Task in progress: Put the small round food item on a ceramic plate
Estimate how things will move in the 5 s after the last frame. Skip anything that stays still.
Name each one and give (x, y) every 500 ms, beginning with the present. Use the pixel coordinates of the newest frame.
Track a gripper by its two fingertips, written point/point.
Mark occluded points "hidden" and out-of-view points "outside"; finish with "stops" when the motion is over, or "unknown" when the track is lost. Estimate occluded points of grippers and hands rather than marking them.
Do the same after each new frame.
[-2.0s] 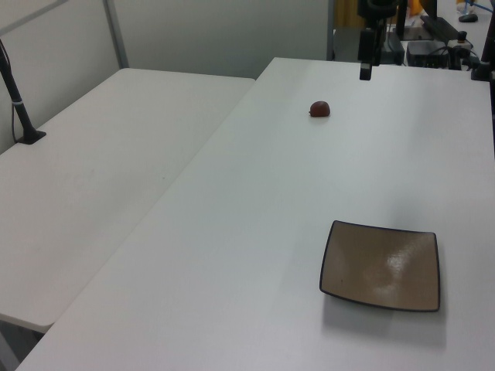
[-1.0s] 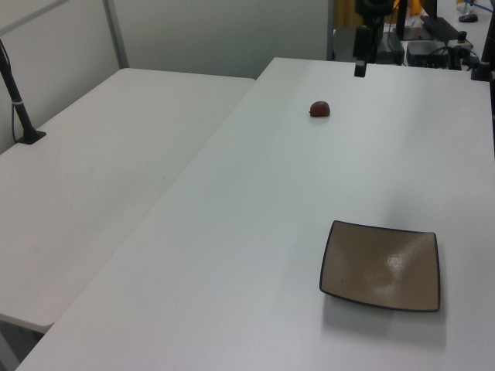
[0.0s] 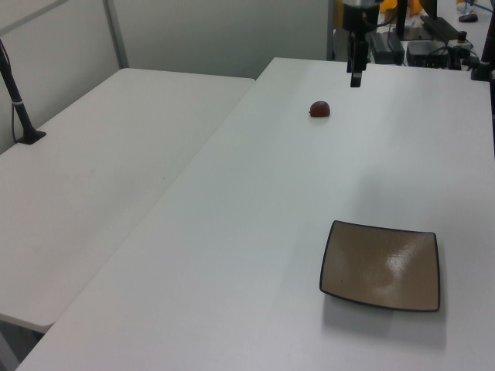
gripper: (351, 75)/(355, 89) (337, 67)/(337, 81) (321, 60)/(317, 74) (312, 76)/(306, 90) (307, 84)/(300, 98) (307, 84)/(299, 99) (308, 90)/(301, 106) (313, 99)/(307, 115) (317, 105)/(312, 119) (315, 113)/(312, 119) (316, 105)/(314, 111)

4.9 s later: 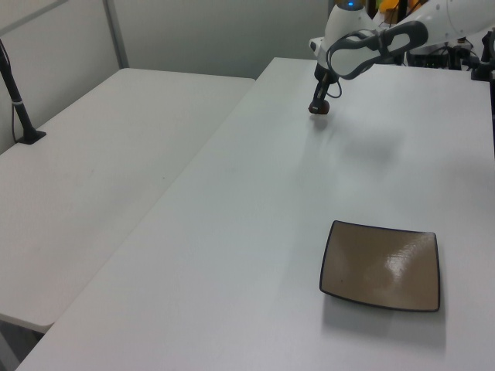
small reddish-brown food item: (319, 107) (328, 86) (351, 71) (365, 92) (382, 134) (395, 196) (387, 244) (381, 262) stops
gripper: (315, 108)/(313, 115) (323, 89)/(321, 95) (345, 75)/(344, 80) (362, 87)/(362, 91) (378, 140)/(377, 146) (392, 203)/(392, 212) (383, 253)/(383, 264) (375, 263)/(374, 275) (374, 250)/(372, 277) (352, 200)/(345, 224) (352, 113)/(341, 131)

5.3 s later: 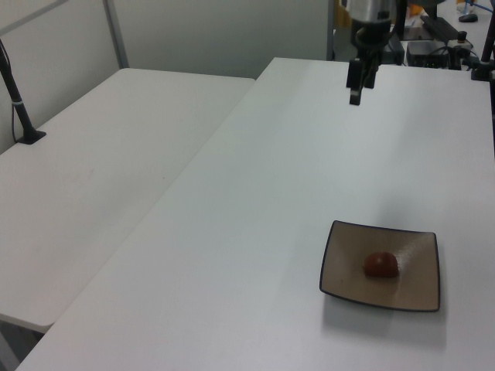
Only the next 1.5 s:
gripper: (369, 90)/(356, 106) (379, 77)/(372, 92) (373, 58)/(367, 71) unknown

